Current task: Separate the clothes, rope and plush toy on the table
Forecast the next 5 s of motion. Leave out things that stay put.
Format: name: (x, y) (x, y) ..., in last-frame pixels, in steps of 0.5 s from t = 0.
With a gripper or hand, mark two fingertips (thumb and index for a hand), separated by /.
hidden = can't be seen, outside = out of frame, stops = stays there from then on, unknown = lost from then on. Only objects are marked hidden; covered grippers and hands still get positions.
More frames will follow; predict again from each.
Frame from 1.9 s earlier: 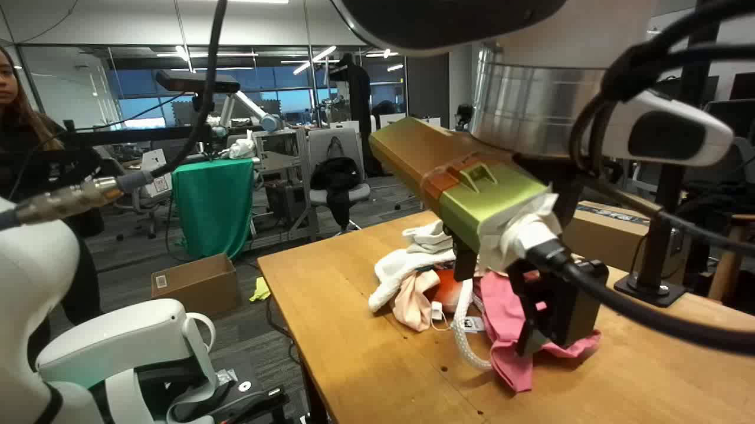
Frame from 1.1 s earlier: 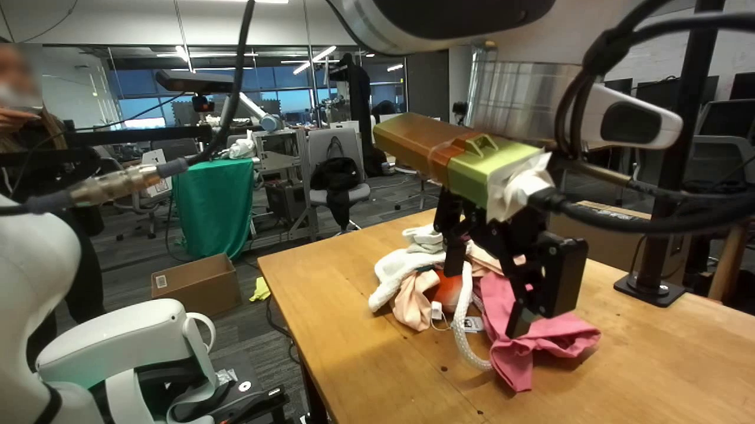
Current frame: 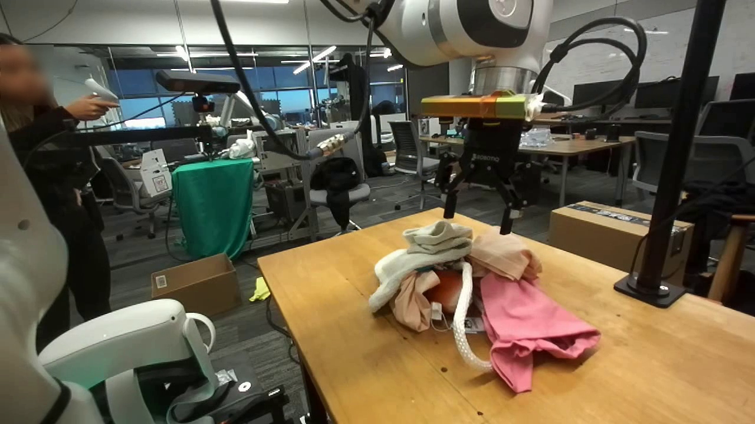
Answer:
white towel: (418, 259) (418, 259) (418, 259) (418, 259) (418, 259) (418, 259) (421, 255) (436, 237) (450, 219) (501, 187) (593, 138)
operator's hand: (99, 98)/(117, 105) (111, 107)/(128, 114) (109, 110)/(125, 119) (106, 111)/(121, 120) (104, 115)/(116, 122) outside outside outside outside (66, 31)/(73, 37) outside
gripper: (504, 234)/(451, 220) (498, 229)/(449, 217) (496, 243)/(450, 229) (480, 246)/(437, 228) (471, 239)/(430, 218) (467, 251)/(429, 228) (456, 249)/(437, 237) (451, 241)/(446, 239) (467, 214)/(462, 212) (509, 124)/(503, 123) (580, 53)/(572, 55)

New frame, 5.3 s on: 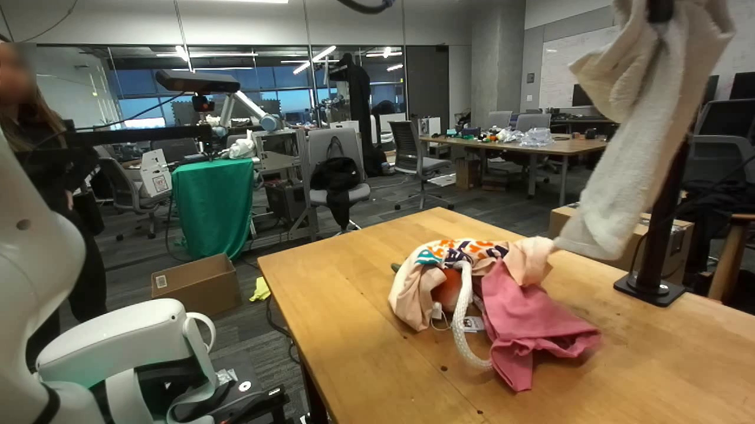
operator's hand: outside outside outside outside outside (24, 90)/(41, 95) (62, 108)/(82, 113) (98, 108)/(116, 114) (108, 110)/(126, 116) (105, 129)/(119, 134) (100, 143)/(112, 148)
gripper: (668, 20)/(656, 23) outside outside outside outside (726, 147)/(611, 138) (563, 214)/(494, 194) (514, 254)/(460, 237) (519, 236)/(467, 225) (525, 250)/(476, 240) (531, 264)/(483, 257)

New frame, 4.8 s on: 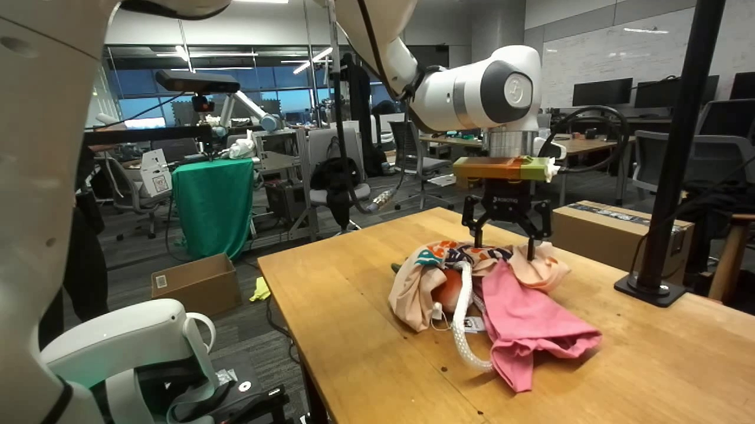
peach printed shirt: (471, 274) (468, 278) (460, 279) (450, 274) (450, 258) (464, 212) (484, 160) (499, 146) (531, 122) (559, 104) (546, 167)
pink cloth: (532, 324) (533, 327) (533, 331) (524, 321) (519, 291) (519, 238) (523, 172) (529, 150) (551, 135) (570, 125) (560, 179)
operator's hand: (100, 143)/(111, 147) (100, 144)/(112, 148) outside (112, 106)/(123, 112) (111, 73)/(121, 79) (86, 20)/(92, 28) (68, 6)/(84, 9) (68, 4)/(83, 8) (81, 9)/(96, 15) (95, 15)/(109, 24) (125, 49)/(139, 54)
gripper: (530, 259)/(481, 251) (529, 273)/(482, 266) (503, 281)/(483, 277) (488, 262)/(481, 259) (489, 220)/(483, 218) (503, 152)/(496, 151) (510, 82)/(504, 82) (515, 63)/(508, 64) (532, 50)/(525, 51) (577, 24)/(570, 26) (558, 85)/(553, 86)

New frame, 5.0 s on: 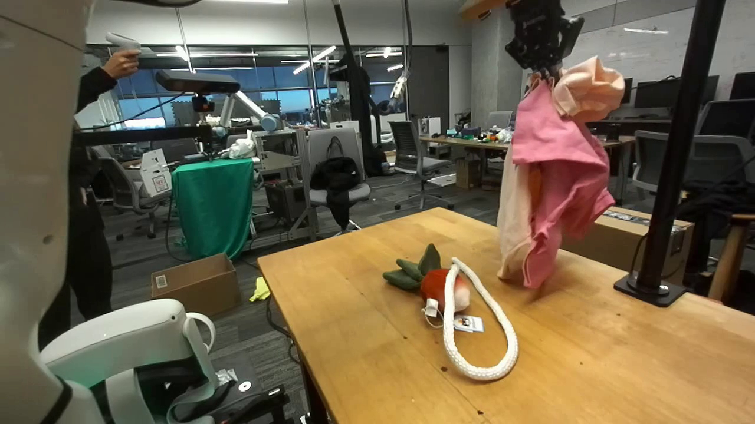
peach printed shirt: (546, 167) (489, 199) (470, 221) (465, 228) (465, 233) stops
pink cloth: (560, 179) (515, 210) (501, 233) (496, 238) (494, 243) stops
operator's hand: (125, 49)/(139, 54) (140, 73)/(155, 79) outside outside outside outside outside outside outside outside outside
gripper: (558, 85)/(553, 86) (500, 140)/(496, 140) (467, 175)/(462, 174) (459, 180)/(449, 178) (471, 179)/(442, 172) (484, 185)/(449, 179) (492, 197)/(456, 191) (494, 209)/(458, 202) (499, 220)/(463, 211) (509, 222)/(472, 214) (516, 232)/(479, 224)

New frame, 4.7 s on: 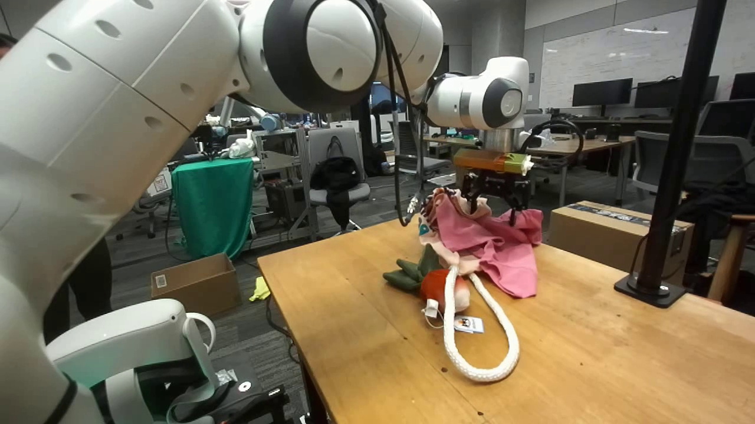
peach printed shirt: (465, 233) (467, 234) (470, 236) (474, 238) (504, 238) (534, 239) (553, 233) (568, 223) (571, 218) (563, 225) (549, 234)
pink cloth: (494, 244) (495, 247) (503, 250) (511, 252) (553, 250) (596, 246) (618, 216) (657, 185) (675, 168) (645, 173) (584, 187)
white rope: (480, 324) (480, 324) (483, 326) (486, 327) (488, 332) stops
operator's hand: outside outside outside outside outside outside outside (52, 53)/(63, 59) (55, 46)/(69, 53) (73, 43)/(90, 50) (100, 57)/(116, 62)
gripper: (512, 225)/(476, 217) (518, 238)/(481, 230) (511, 246)/(489, 240) (521, 242)/(518, 241) (568, 225)/(565, 226) (611, 200)/(608, 202) (652, 137)/(650, 140) (663, 76)/(661, 81) (685, 46)/(683, 51) (634, 63)/(631, 67) (563, 105)/(560, 107)

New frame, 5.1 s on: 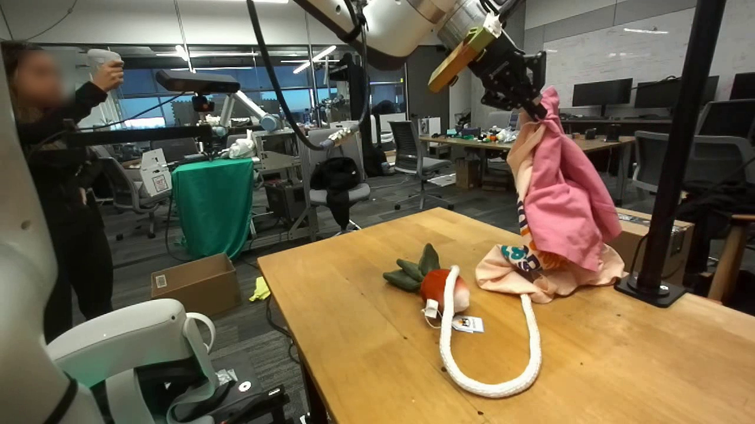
peach printed shirt: (544, 236) (534, 249) (524, 250) (511, 246) (498, 245) stops
pink cloth: (567, 191) (531, 221) (505, 218) (484, 214) (462, 216) stops
operator's hand: (107, 62)/(123, 67) (124, 72)/(139, 76) (133, 75)/(147, 80) (137, 80)/(151, 85) outside outside outside outside outside outside outside
gripper: (546, 114)/(543, 116) (490, 165)/(487, 166) (460, 177)/(458, 177) (445, 174)/(443, 174) (425, 184)/(422, 183) (428, 191)/(408, 185) (447, 181)/(415, 176) (449, 188)/(416, 189) (442, 198)/(411, 200) (456, 203)/(425, 210) (463, 215)/(437, 222)

